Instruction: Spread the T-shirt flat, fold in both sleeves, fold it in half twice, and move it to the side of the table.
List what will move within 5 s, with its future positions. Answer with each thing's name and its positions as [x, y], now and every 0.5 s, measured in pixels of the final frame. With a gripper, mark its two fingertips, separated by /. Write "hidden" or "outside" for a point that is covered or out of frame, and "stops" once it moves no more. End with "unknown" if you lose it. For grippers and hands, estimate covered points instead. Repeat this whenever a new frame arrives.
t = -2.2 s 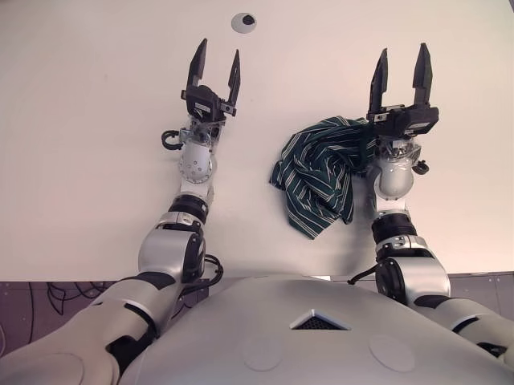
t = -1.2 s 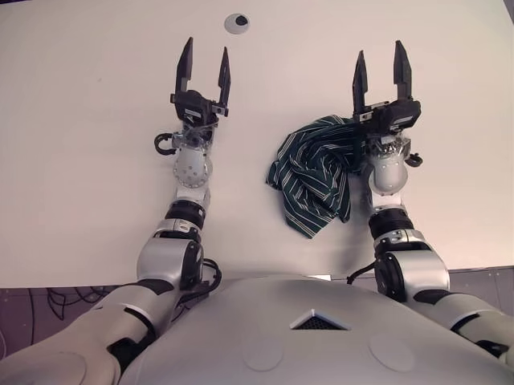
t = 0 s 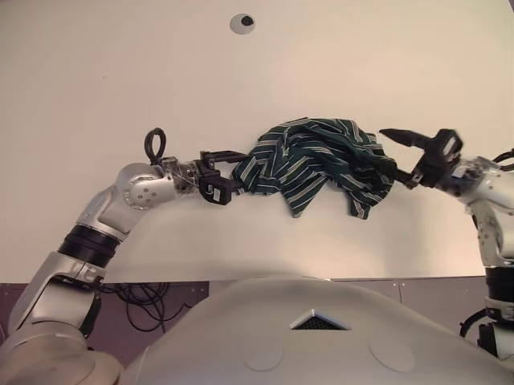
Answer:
green striped T-shirt: [316, 160] [306, 161] [300, 162] [306, 160] [319, 154] [334, 147] [340, 133] [338, 128] [333, 135] [335, 139] [337, 133]
left gripper: [250, 156]/[251, 181] [238, 147]/[242, 176] [231, 140]/[237, 171] [234, 138]/[240, 171] [239, 141]/[243, 176] [253, 182]/[262, 212] [247, 178]/[261, 204] [246, 182]/[253, 199] [250, 192]/[256, 207] [269, 200]/[280, 223] [278, 194]/[284, 212]
right gripper: [365, 158]/[379, 131] [365, 165]/[379, 140] [363, 166]/[374, 148] [369, 149]/[374, 139] [391, 114]/[394, 106] [421, 92]/[425, 83] [427, 61]/[429, 52] [423, 49]/[425, 39] [421, 52]/[423, 43] [427, 63]/[430, 54] [430, 53]/[432, 44]

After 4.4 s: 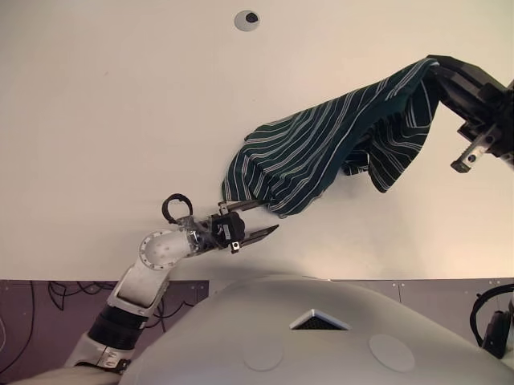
green striped T-shirt: [334, 140] [336, 134] [338, 134] [338, 137] [339, 141] [323, 149] [324, 146] [318, 151] stops
left gripper: [267, 201]/[279, 225] [276, 196]/[283, 214] [268, 188]/[274, 203] [250, 180]/[255, 192] [231, 172]/[236, 181] [239, 167]/[243, 178] [238, 156]/[242, 164] [242, 165]/[248, 185] [258, 179]/[265, 209] [281, 195]/[287, 225] [288, 201]/[293, 221]
right gripper: [426, 65]/[430, 56] [429, 55]/[432, 46] [429, 54]/[431, 45] [426, 60]/[428, 51] [422, 65]/[426, 57] [398, 87]/[400, 79] [396, 80]/[399, 71] stops

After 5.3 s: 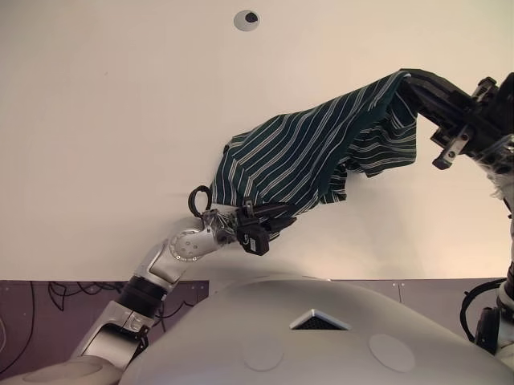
green striped T-shirt: [315, 151] [324, 144] [302, 80] [276, 17] [283, 5] [285, 90] [277, 176] [274, 77] [273, 47] [272, 16] [282, 4]
left gripper: [292, 205]/[296, 218] [280, 165]/[283, 171] outside outside outside outside [219, 229]/[218, 234] [204, 6]/[204, 13] outside outside outside
right gripper: [399, 78]/[402, 69] [409, 63]/[412, 55] outside outside outside outside [362, 257]/[362, 251] outside outside outside outside

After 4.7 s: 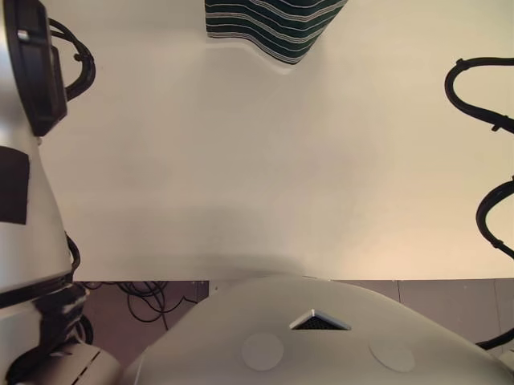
green striped T-shirt: [271, 4] [290, 4] [292, 42] [284, 104] [280, 126] [288, 16] [284, 13] [283, 113] [279, 183] [278, 151] [282, 95]
left gripper: outside outside outside outside [236, 166]/[236, 172] outside outside [211, 247]/[211, 252] [219, 250]/[219, 256] outside outside
right gripper: outside outside outside outside [362, 163]/[364, 157] outside outside [365, 261]/[365, 256] [353, 239]/[354, 233] outside outside

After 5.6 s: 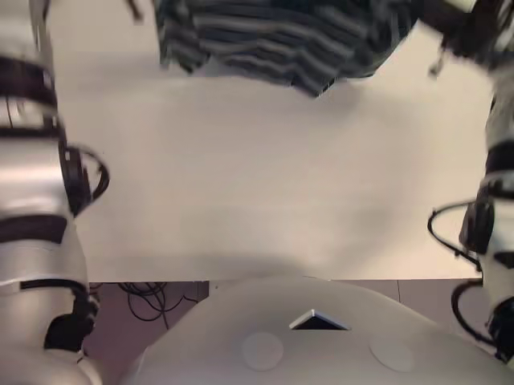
green striped T-shirt: [286, 28] [277, 136] [274, 182] [274, 174] [273, 160] [273, 155] [273, 156] [273, 156] [274, 155] [277, 154] [282, 152]
left gripper: outside [215, 286]/[214, 291] [207, 277]/[207, 297] [202, 213]/[204, 242] [203, 117]/[206, 144] [172, 132]/[182, 150] [154, 172]/[163, 181] [157, 178]/[159, 183] [159, 172]/[160, 177] [190, 153]/[191, 158] [239, 157]/[241, 163]
right gripper: outside [362, 250]/[363, 243] [369, 274]/[370, 257] [356, 232]/[360, 208] [326, 135]/[335, 112] [338, 77]/[357, 52] [354, 67]/[378, 40] [354, 71]/[378, 45] [354, 74]/[377, 48] [358, 80]/[382, 55] [373, 87]/[398, 65]

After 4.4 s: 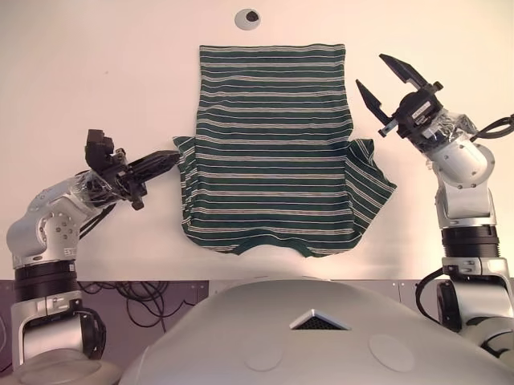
left gripper: [179, 152]/[180, 158] [234, 154]/[235, 159] [261, 168]/[266, 177] [246, 66]/[275, 91] [233, 55]/[266, 77] [229, 49]/[262, 69] [232, 48]/[263, 66] [235, 46]/[264, 63] [196, 186]/[201, 208] [199, 214]/[199, 235] [214, 224]/[213, 234]
right gripper: [357, 79]/[380, 55] [365, 82]/[389, 59] [406, 110]/[434, 90] [385, 188]/[395, 181] [388, 192]/[393, 188] [371, 191]/[374, 186] [341, 185]/[344, 180] [311, 180]/[315, 174] [348, 215]/[354, 199] [338, 234]/[340, 216] [330, 235]/[329, 226]

